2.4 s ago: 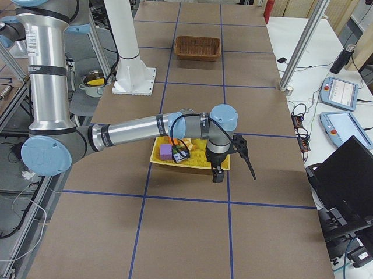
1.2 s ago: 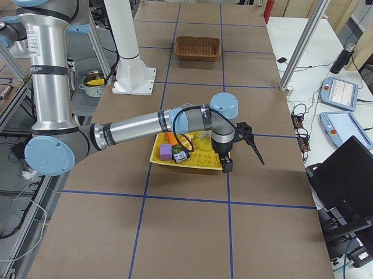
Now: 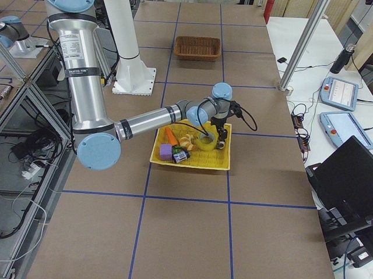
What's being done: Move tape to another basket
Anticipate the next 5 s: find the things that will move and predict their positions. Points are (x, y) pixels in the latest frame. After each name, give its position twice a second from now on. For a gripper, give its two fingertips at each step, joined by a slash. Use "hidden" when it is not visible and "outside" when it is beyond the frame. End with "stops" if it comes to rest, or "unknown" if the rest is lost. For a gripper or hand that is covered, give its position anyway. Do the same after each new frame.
yellow tape roll: (206, 141) (206, 141) (206, 141) hidden hidden hidden (225, 70) (214, 46) (202, 33) (195, 28) (189, 24)
right gripper: (220, 140)/(224, 138) (215, 148)/(219, 147) (212, 152)/(216, 151) (214, 143)/(218, 142) (216, 134)/(219, 134) (219, 116)/(223, 115) (226, 82)/(228, 81) (215, 45)/(217, 45) (200, 33)/(202, 33) (191, 29)/(194, 29) (186, 26)/(189, 26)

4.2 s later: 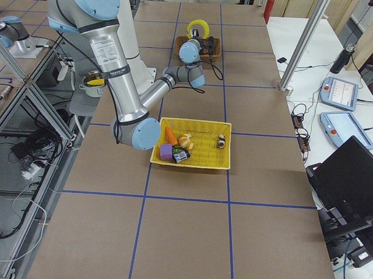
yellow tape roll: (198, 30) (193, 27) (188, 23) (184, 22) (183, 22) (184, 22) (185, 21) (184, 22) (184, 22) (182, 21) (192, 18)
right gripper: (194, 30)/(197, 30) (189, 28)/(192, 28) (184, 26)/(187, 26) (181, 25)/(184, 25) (180, 25)/(183, 25) (181, 25)/(184, 25) (181, 24)/(184, 24) (181, 25)/(184, 25) (181, 25)/(184, 25) (181, 25)/(186, 25) (196, 47)/(201, 47)
left gripper: outside outside outside outside (189, 11)/(191, 15) (186, 9)/(187, 15) (185, 9)/(185, 15) (184, 10)/(184, 15) (183, 10)/(183, 15) (183, 10)/(183, 14) (194, 11)/(194, 12)

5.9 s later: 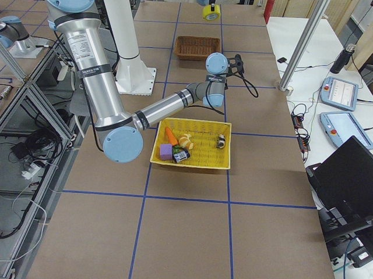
yellow tape roll: (211, 12) (214, 15) (218, 17) (220, 21) (210, 28) (204, 35) (203, 42) (202, 48) stops
right gripper: (221, 85)/(226, 85) (231, 109)/(236, 108) (240, 134)/(246, 131) (247, 156)/(254, 153) (237, 162)/(245, 159) (230, 166)/(238, 163) (228, 165)/(236, 164) (226, 165)/(234, 164) (222, 169)/(230, 169) (219, 173)/(226, 172) (216, 175)/(223, 175)
left gripper: (212, 11)/(213, 9) (215, 15)/(216, 13) (217, 19)/(218, 18) (218, 24)/(220, 22) (207, 31)/(209, 29) (201, 38)/(202, 35) (200, 43)/(201, 40) (200, 46)/(201, 43) (205, 28)/(207, 26) (209, 17)/(210, 15) outside

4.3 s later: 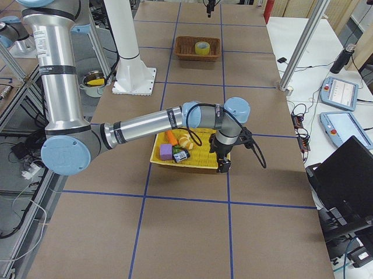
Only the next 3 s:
right gripper: (220, 172)/(227, 171) (217, 174)/(224, 174) (214, 177)/(222, 176) (212, 179)/(219, 179) (211, 180)/(218, 180) stops

